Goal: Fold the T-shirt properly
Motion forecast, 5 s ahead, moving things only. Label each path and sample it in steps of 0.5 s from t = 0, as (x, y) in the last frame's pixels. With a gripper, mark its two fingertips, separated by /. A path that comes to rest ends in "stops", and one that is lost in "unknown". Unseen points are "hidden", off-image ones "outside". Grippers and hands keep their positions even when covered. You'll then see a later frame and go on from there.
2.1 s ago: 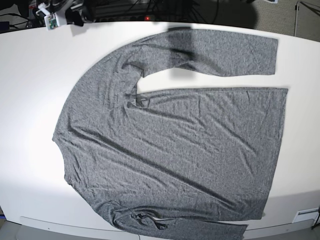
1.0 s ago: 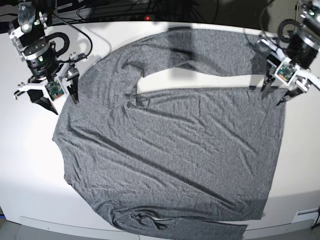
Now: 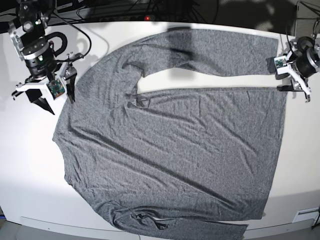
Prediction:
robot's left gripper: (280, 88)/(278, 76) (282, 90)/(280, 79) (277, 90)/(275, 79) (282, 85)/(282, 84) (295, 102)/(292, 92) (284, 98)/(281, 88) (282, 98)/(278, 88) (275, 95)/(270, 86) (276, 97)/(272, 89) (274, 92)/(274, 91) (275, 92)/(275, 91)
robot's right gripper: (76, 100)/(60, 111) (76, 100)/(60, 111) (76, 100)/(60, 111) (76, 100)/(60, 111) (79, 100)/(62, 112) (79, 100)/(62, 112) (79, 100)/(62, 112) (79, 100)/(62, 112) (78, 100)/(62, 111) (86, 95)/(70, 107) (131, 86)/(119, 101)

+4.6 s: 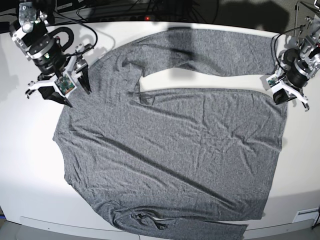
robot's right gripper: (92, 91)/(77, 104) (137, 83)/(127, 98) (154, 98)/(142, 112) (144, 98)/(133, 111) (138, 101)/(127, 116) (82, 74)/(77, 91) (87, 62)/(85, 79) (81, 56)/(82, 72) (96, 61)/(96, 77) (97, 60)/(97, 60) (99, 63)/(99, 63)

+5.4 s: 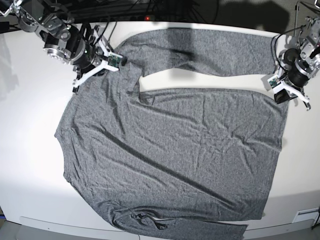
grey long-sleeved T-shirt: (173, 137) (173, 139) (173, 142) (174, 146) (175, 151) (173, 155) (171, 158) (169, 160) (167, 162) stops
robot's left gripper: (275, 92)/(275, 91) (272, 98)/(272, 97) (275, 115)/(275, 114) (275, 124)/(274, 124) (272, 133)/(272, 132) (275, 148)/(275, 148) (268, 155)/(268, 155) (273, 159)/(273, 159) (277, 163)/(277, 163) (267, 165)/(267, 164) (270, 166)/(270, 165)
robot's right gripper: (103, 69)/(103, 70) (98, 91)/(98, 92) (111, 109)/(110, 110) (107, 132)/(107, 133) (98, 146)/(97, 147) (94, 158)/(93, 158) (89, 168)/(89, 169) (86, 172)/(85, 172) (86, 180)/(85, 180) (87, 177)/(87, 177) (86, 182)/(85, 182)

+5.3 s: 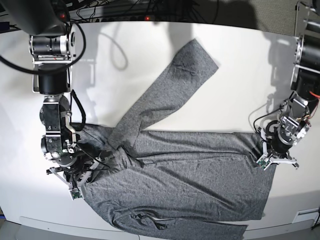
robot's left gripper: (264, 162)/(263, 162) (263, 165)/(262, 165) (267, 168)/(267, 167) (267, 168)/(267, 168) (267, 168)/(266, 168) (267, 173)/(262, 168) (270, 186)/(265, 181) (271, 186)/(266, 182) (266, 169)/(260, 166) (247, 151)/(241, 146) (228, 98)/(221, 93)
robot's right gripper: (91, 184)/(91, 184) (94, 177)/(93, 177) (88, 182)/(87, 182) (82, 185)/(82, 185) (84, 184)/(80, 184) (85, 185)/(79, 186) (82, 198)/(76, 199) (88, 199)/(82, 200) (87, 194)/(82, 197) (86, 159)/(81, 161) (92, 158)/(87, 161)

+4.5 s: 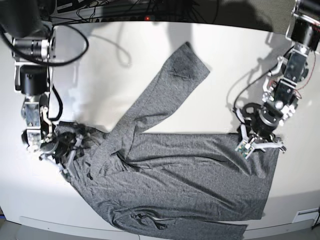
grey long-sleeved T-shirt: (166, 164) (166, 164) (166, 164) (167, 164) (167, 164) (167, 164) (167, 164) (168, 168) (170, 173) (171, 176) (171, 178)
robot's left gripper: (247, 151)/(241, 146) (228, 98)/(221, 93) (181, 60)/(175, 53) (192, 60)/(187, 53) (190, 62)/(184, 56) (186, 59)/(181, 52) (184, 63)/(177, 54) (197, 66)/(196, 66) (201, 117)/(201, 117) (215, 174)/(215, 174) (231, 192)/(230, 191)
robot's right gripper: (86, 159)/(81, 161) (92, 158)/(87, 161) (92, 159)/(87, 162) (93, 160)/(88, 164) (93, 160)/(88, 164) (93, 160)/(88, 164) (93, 160)/(88, 164) (94, 163)/(89, 167) (94, 163)/(89, 166) (93, 160)/(88, 163) (106, 161)/(100, 164)

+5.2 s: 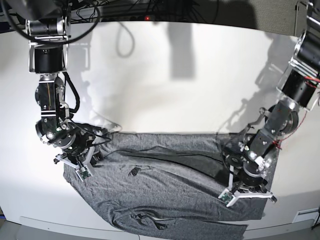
robot's left gripper: (242, 194)/(242, 194) (252, 186)/(252, 186) (251, 185)/(251, 185) (252, 184)/(252, 184) (252, 184)/(252, 184) (246, 191)/(246, 190) (245, 196)/(245, 196) (246, 205)/(246, 205) (249, 176)/(249, 176) (249, 173)/(249, 173) (249, 173)/(249, 173)
robot's right gripper: (105, 161)/(100, 165) (101, 166)/(95, 169) (118, 168)/(110, 177) (122, 167)/(116, 175) (117, 161)/(117, 162) (110, 187)/(110, 187) (102, 192)/(102, 192) (98, 197)/(98, 197) (105, 164)/(105, 164) (108, 176)/(100, 180) (120, 176)/(112, 180)

